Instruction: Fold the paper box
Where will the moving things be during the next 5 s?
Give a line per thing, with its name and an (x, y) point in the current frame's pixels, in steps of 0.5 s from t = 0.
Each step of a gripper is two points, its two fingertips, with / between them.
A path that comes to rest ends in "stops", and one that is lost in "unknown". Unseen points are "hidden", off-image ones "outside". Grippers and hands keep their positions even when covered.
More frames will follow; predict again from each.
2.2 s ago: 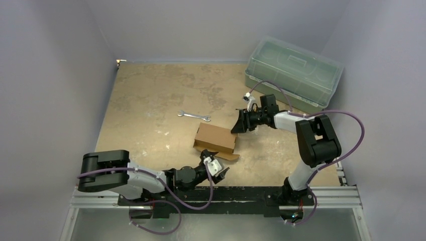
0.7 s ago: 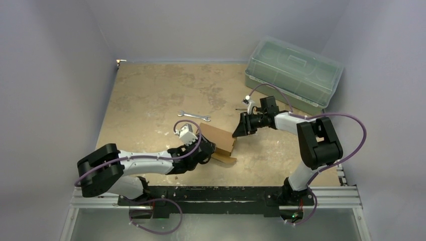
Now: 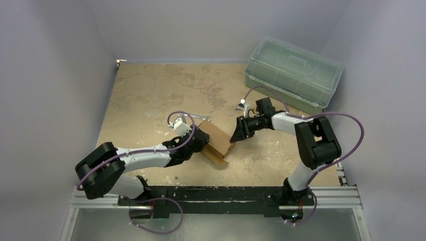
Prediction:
robot's left gripper: (202, 139)/(208, 135) (205, 143)/(215, 144) (217, 169)/(222, 184) (219, 161)/(223, 172) (224, 164)/(226, 171) (225, 163)/(227, 168) (226, 162)/(228, 165) (227, 163)/(228, 164) (227, 162)/(227, 163) (221, 161)/(221, 161) (219, 160)/(219, 160)
robot's right gripper: (230, 141)/(234, 139) (235, 133)/(239, 127) (239, 138)/(240, 126) (240, 139)/(240, 126) (240, 139)/(239, 127) (240, 141)/(239, 129) (240, 141)/(239, 129) (240, 141)/(239, 129) (239, 142)/(238, 130) (232, 136)/(235, 129) (225, 140)/(228, 138)

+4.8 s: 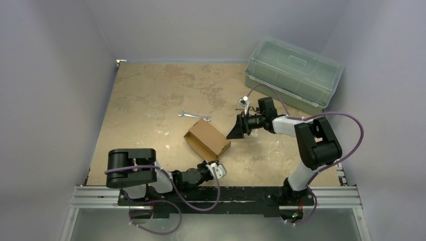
robot's left gripper: (219, 160)/(220, 160) (218, 159)/(218, 159) (216, 159)/(216, 159) (214, 158)/(215, 158) (214, 156)/(215, 157) (214, 155)/(215, 155) (215, 155)/(215, 155) (217, 152)/(219, 154) (215, 144)/(231, 153) (196, 150)/(210, 154) (188, 160)/(193, 160)

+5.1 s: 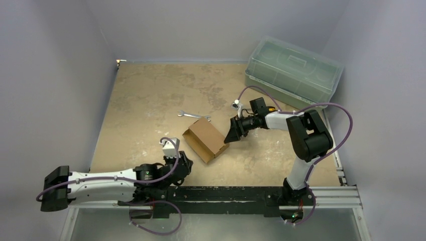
robot's left gripper: (187, 161)/(192, 161) (193, 163)/(193, 163) (205, 163)/(205, 163) (212, 153)/(213, 153) (208, 153)/(209, 153) (184, 144)/(187, 143) (182, 136)/(183, 136) (187, 133)/(187, 133) (191, 127)/(191, 127) (190, 130)/(190, 130) (185, 140)/(186, 140)
robot's right gripper: (224, 141)/(229, 138) (224, 141)/(229, 138) (224, 141)/(229, 138) (224, 141)/(228, 138) (224, 141)/(228, 137) (224, 133)/(229, 127) (216, 119)/(222, 115) (208, 121)/(214, 118) (206, 121)/(211, 120) (205, 125)/(211, 122) (211, 117)/(217, 109)

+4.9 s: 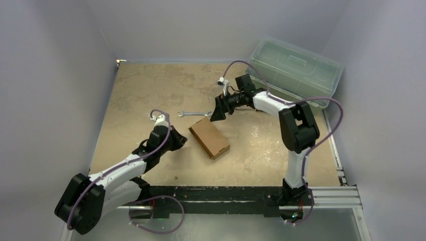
robot's left gripper: (186, 138)/(186, 138) (187, 141)/(188, 141) (194, 130)/(194, 130) (194, 130)/(195, 130) (189, 141)/(190, 140) (203, 157)/(204, 157) (210, 162)/(210, 162) (226, 153)/(226, 153) (215, 146)/(218, 146) (186, 142)/(187, 142) (196, 135)/(197, 135)
robot's right gripper: (210, 120)/(216, 114) (209, 117)/(215, 111) (207, 125)/(212, 123) (206, 126)/(213, 121) (217, 118)/(223, 105) (228, 132)/(232, 124) (228, 142)/(233, 138) (227, 138)/(231, 135) (230, 134)/(236, 125) (227, 115)/(229, 112) (216, 126)/(216, 125)

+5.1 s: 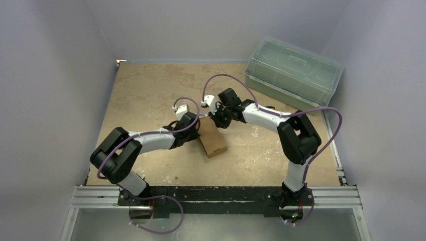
brown cardboard box: (212, 136) (213, 135) (213, 135) (214, 135) (214, 133) (206, 135) (204, 136) (204, 136) (201, 134) (195, 134) (195, 134)
robot's left gripper: (196, 133)/(197, 133) (193, 133)/(197, 132) (195, 143)/(206, 141) (201, 137)/(209, 136) (206, 135)/(206, 135) (199, 142)/(199, 142) (196, 142)/(197, 142) (192, 140)/(200, 138) (197, 138)/(199, 137) (178, 153)/(181, 152) (181, 146)/(181, 146)
robot's right gripper: (216, 126)/(217, 125) (228, 109)/(236, 99) (226, 127)/(231, 121) (225, 128)/(230, 123) (225, 128)/(230, 124) (221, 128)/(228, 124) (214, 136)/(219, 131) (213, 136)/(219, 130) (214, 137)/(219, 131) (214, 134)/(219, 127) (217, 133)/(222, 122)

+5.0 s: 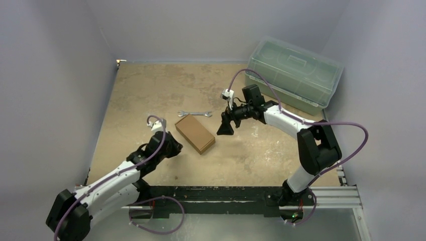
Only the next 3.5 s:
brown cardboard box: (195, 134) (198, 133) (208, 121) (212, 113) stops
robot's left gripper: (181, 146)/(181, 145) (189, 142)/(190, 142) (204, 125)/(204, 125) (191, 123)/(199, 122) (157, 94)/(176, 92) (156, 95)/(176, 95) stops
robot's right gripper: (217, 133)/(222, 122) (219, 132)/(224, 122) (221, 129)/(227, 118) (233, 118)/(240, 105) (278, 80)/(296, 70) (282, 85)/(303, 78) (281, 88)/(302, 82) (281, 88)/(302, 82)

